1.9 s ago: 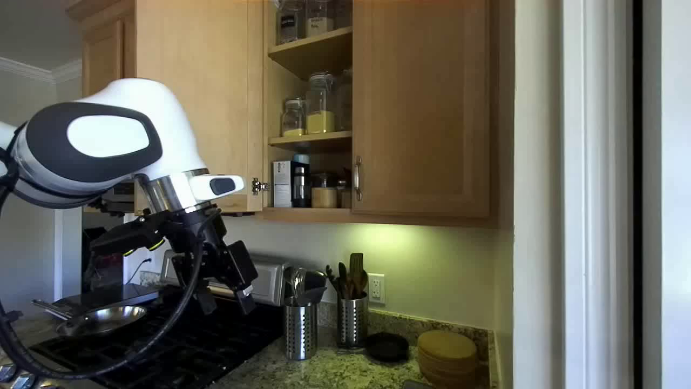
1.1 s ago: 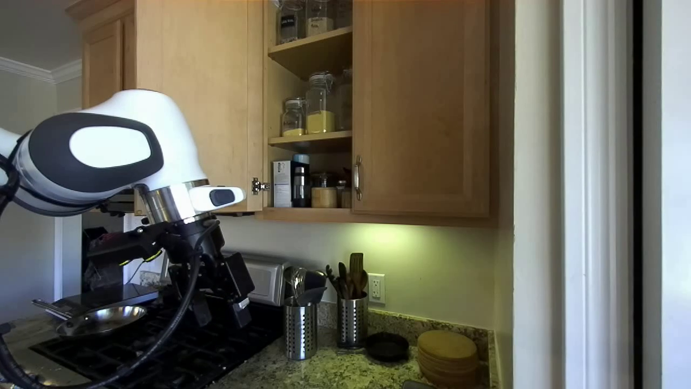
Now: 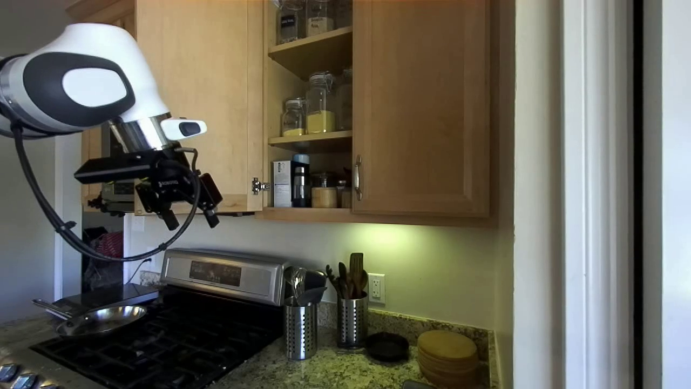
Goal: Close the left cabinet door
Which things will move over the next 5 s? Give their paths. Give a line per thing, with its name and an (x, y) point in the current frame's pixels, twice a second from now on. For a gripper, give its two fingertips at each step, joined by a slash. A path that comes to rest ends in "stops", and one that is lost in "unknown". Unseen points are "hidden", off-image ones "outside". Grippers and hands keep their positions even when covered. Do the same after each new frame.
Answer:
wooden cabinet door: (200, 105) (200, 105) (200, 105) (200, 105) (200, 105) (200, 105) (200, 105) (201, 105) (207, 106) (232, 107) (250, 108)
gripper: (215, 224)/(177, 228) (198, 195)/(161, 198) (198, 194)/(161, 197) (182, 177)/(144, 179) (160, 163)/(124, 163) (141, 154)/(106, 153) (162, 152)/(133, 153) (176, 148)/(149, 152) (188, 144)/(163, 151) (232, 137)/(210, 150) (259, 140)/(239, 156)

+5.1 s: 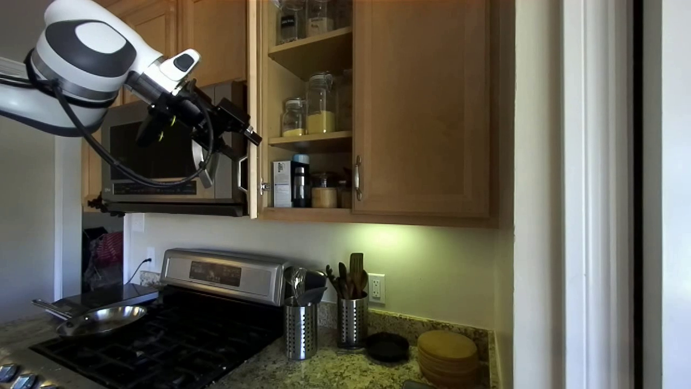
wooden cabinet door: (254, 108) (249, 108) (243, 107) (242, 107) (247, 107) (260, 108) (278, 107) (290, 106) (292, 106) stops
gripper: (259, 141)/(239, 157) (227, 164)/(200, 176) (211, 172)/(190, 179) (226, 157)/(221, 158) (233, 140)/(232, 141) (256, 143)/(255, 144) (272, 163)/(271, 164) (273, 174)/(272, 175) (246, 214)/(238, 217) (220, 263)/(199, 265) (202, 289)/(175, 286)

